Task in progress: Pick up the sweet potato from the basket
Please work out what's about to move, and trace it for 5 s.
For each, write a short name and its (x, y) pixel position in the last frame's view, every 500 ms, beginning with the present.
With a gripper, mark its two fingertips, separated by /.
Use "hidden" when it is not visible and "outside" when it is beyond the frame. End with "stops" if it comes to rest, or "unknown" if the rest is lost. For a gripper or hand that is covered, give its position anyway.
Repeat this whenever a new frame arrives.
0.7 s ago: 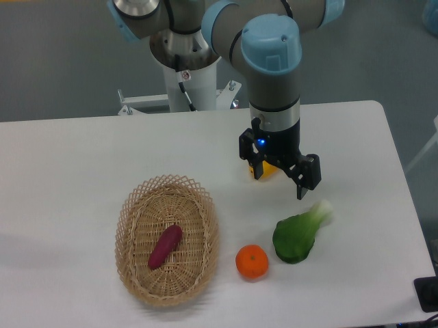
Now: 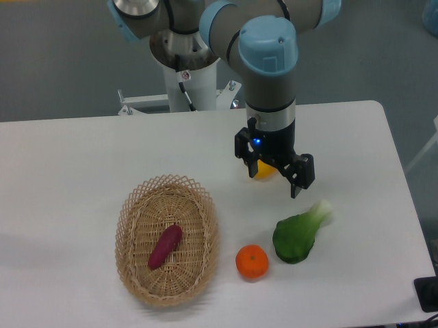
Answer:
purple sweet potato: (165, 247) (165, 247) (165, 247) (165, 247) (165, 247) (164, 247) (163, 248) (164, 248) (186, 246) (221, 235) (283, 205)
gripper: (295, 194)/(256, 175) (260, 195)/(223, 178) (206, 209)/(171, 193) (187, 230)/(154, 214) (184, 243)/(152, 227) (183, 245)/(153, 228) (179, 244)/(154, 231) (174, 243)/(160, 235) (177, 248)/(163, 240) (238, 226)/(222, 220) (322, 192)/(304, 185)

